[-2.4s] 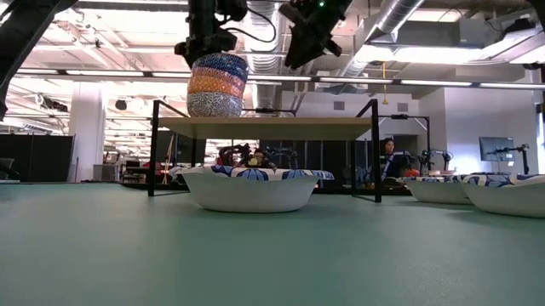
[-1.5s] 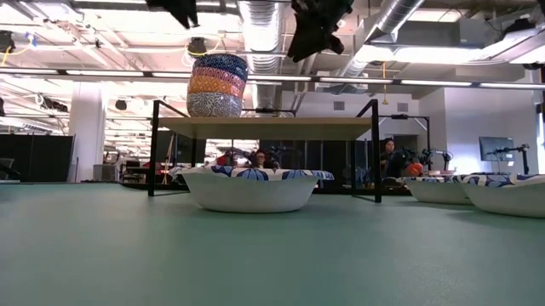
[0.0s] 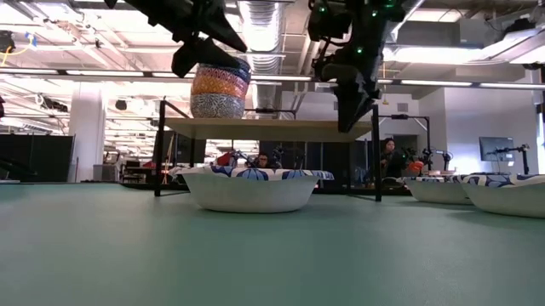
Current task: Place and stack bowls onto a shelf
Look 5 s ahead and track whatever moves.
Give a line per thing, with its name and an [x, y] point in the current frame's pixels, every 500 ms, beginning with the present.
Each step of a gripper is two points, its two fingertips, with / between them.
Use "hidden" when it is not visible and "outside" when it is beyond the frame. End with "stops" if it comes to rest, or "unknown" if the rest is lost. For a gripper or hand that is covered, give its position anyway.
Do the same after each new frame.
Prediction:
blue-patterned paper bowl: [444, 190] [444, 190] [444, 190] [444, 176] [445, 152] [406, 104] [331, 93] [314, 109] [312, 114] stops
blue-patterned paper bowl: [252, 189] [252, 189] [252, 189] [252, 189] [252, 189] [252, 189] [252, 189] [252, 189] [241, 177] [219, 153] [225, 181]
robot's left gripper: [239, 63]/[245, 51] [230, 76]/[237, 65] [231, 74]/[238, 63] [233, 67]/[239, 56] [230, 64]/[236, 52] [236, 87]/[242, 75] [230, 99]/[236, 88] [198, 122]/[206, 113] [192, 154]/[199, 149] [180, 198]/[187, 196] [198, 172]/[198, 172]
robot's right gripper: [339, 132]/[343, 133] [357, 116]/[361, 117] [429, 154]/[439, 156] [435, 190]/[443, 188] [439, 165]/[440, 165] [387, 91]/[388, 91] [311, 79]/[312, 79] [310, 111]/[313, 110] [316, 60]/[328, 65] [339, 32]/[352, 44] [362, 20]/[373, 37]

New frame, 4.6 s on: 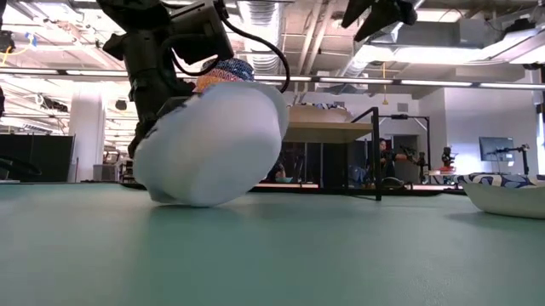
blue-patterned paper bowl: [211, 144] [229, 190] [229, 190] [256, 173] [244, 132] [277, 85] [310, 39] [309, 68] [308, 96] [308, 108] [308, 108]
robot's left gripper: [182, 197]/[187, 196] [207, 153]/[207, 153] [255, 61]/[255, 61] [223, 57]/[223, 57] [219, 61]/[219, 61] [210, 33]/[210, 33] [207, 32]/[207, 32] [209, 45]/[209, 45] [210, 46]/[210, 46] [210, 47]/[210, 47] [231, 31]/[231, 31]
robot's right gripper: [342, 28]/[355, 41] [369, 26]/[382, 45] [334, 124]/[356, 141] [308, 195]/[332, 211] [311, 133]/[313, 135] [339, 72]/[340, 74] [348, 51]/[349, 52] [346, 72]/[347, 73] [340, 90]/[346, 96] [343, 58]/[354, 74] [335, 73]/[342, 82]

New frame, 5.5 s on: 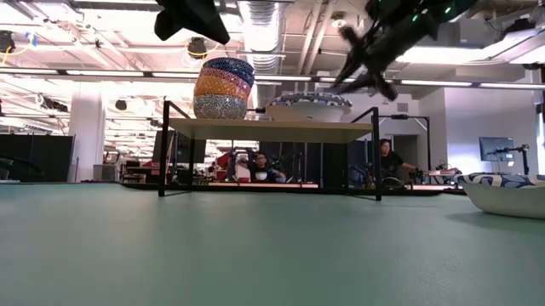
blue-patterned paper bowl: [518, 196] [518, 196] [518, 196] [517, 196] [506, 196] [426, 110] [330, 57] [313, 86] [307, 104] stops
robot's left gripper: [228, 39]/[228, 39] [229, 47]/[229, 47] [239, 38]/[239, 38] [238, 31]/[238, 31] [239, 31]/[239, 31] [240, 41]/[242, 38] [246, 36]/[249, 29] [245, 36]/[249, 29] [242, 43]/[246, 37] [243, 42]/[246, 37] [234, 51]/[237, 46]
robot's right gripper: [331, 86]/[337, 93] [402, 78]/[408, 85] [466, 127]/[466, 131] [499, 190]/[498, 188] [503, 182]/[503, 182] [421, 104]/[421, 104] [355, 57]/[356, 58] [334, 77]/[338, 80] [335, 62]/[349, 75] [396, 56]/[409, 70] [470, 52]/[473, 69]

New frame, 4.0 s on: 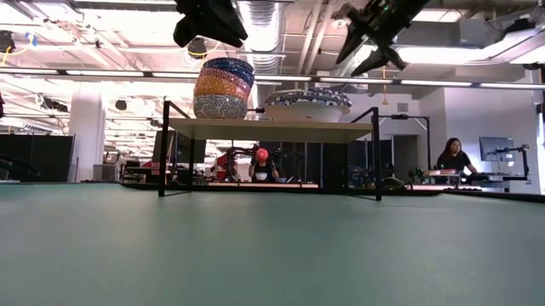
blue-patterned paper bowl: hidden hidden hidden hidden hidden hidden hidden [332, 56] [332, 48] [339, 33] [326, 48]
robot's left gripper: [242, 43]/[246, 37] [243, 42]/[246, 37] [234, 51]/[237, 46] [238, 41]/[240, 36] [235, 16]/[236, 7] outside [274, 22]/outside [283, 55]/[291, 40] [289, 58]/[289, 58] [302, 42]/[302, 42] [290, 35]/[290, 35]
robot's right gripper: [335, 62]/[349, 75] [396, 56]/[409, 70] [470, 52]/[473, 69] outside outside outside [403, 90]/[404, 91] [356, 52]/[356, 52] [352, 45]/[352, 46] [386, 31]/[394, 41] [418, 1]/[429, 15]

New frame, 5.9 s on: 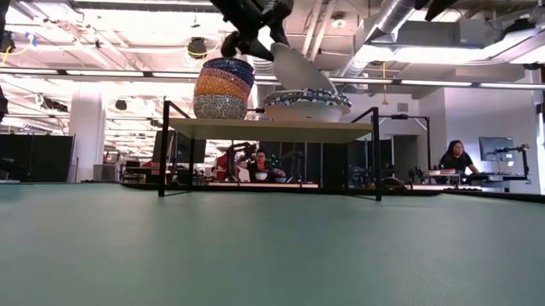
blue-patterned paper bowl: [307, 115] [307, 115] [307, 115] [312, 115] stops
blue-patterned paper bowl: [307, 109] [307, 109] [307, 109] [313, 110] [316, 110] [320, 109] [320, 109] [318, 109] stops
blue-patterned paper bowl: [307, 105] [307, 105] [307, 105] [313, 106] [316, 107] [320, 106] [320, 106] [318, 106] stops
blue-patterned paper bowl: [302, 75] [301, 81] [299, 87] [303, 95] [308, 97] [313, 94] [317, 99] stops
robot's left gripper: [275, 57]/[288, 50] [255, 55]/[269, 50] [233, 17]/[246, 10] [193, 20]/[207, 17] [185, 22]/[199, 19] [182, 20]/[197, 15] [171, 19]/[187, 15] [173, 20]/[189, 16] outside outside outside
robot's right gripper: [418, 11]/[428, 22] [341, 17]/[351, 28] [292, 76]/[302, 86] [303, 114]/[312, 120] [305, 124]/[313, 127] [296, 84]/[303, 88] [304, 123]/[309, 122] [291, 120]/[297, 120] [302, 58]/[308, 65] [304, 16]/[305, 28] outside

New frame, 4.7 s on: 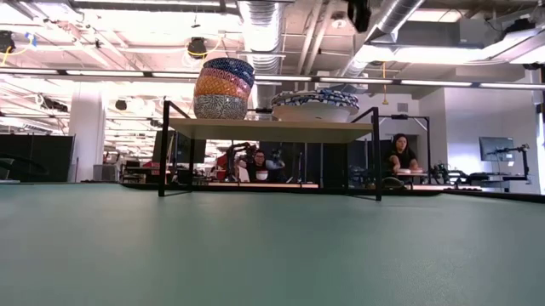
robot's left gripper: outside outside outside [174, 7]/[174, 7] [171, 40]/[171, 40] [165, 45]/[165, 45] [144, 44]/[144, 44] [145, 60]/[145, 60] [144, 67]/[144, 67] [141, 94]/[141, 94] [143, 95]/[143, 95]
robot's right gripper: outside outside outside outside [411, 22]/[411, 22] [414, 31]/[414, 32] [434, 46]/[434, 46] [437, 62]/[436, 63] [436, 63]/[434, 65] [433, 81]/[431, 83] [433, 82]/[431, 84]

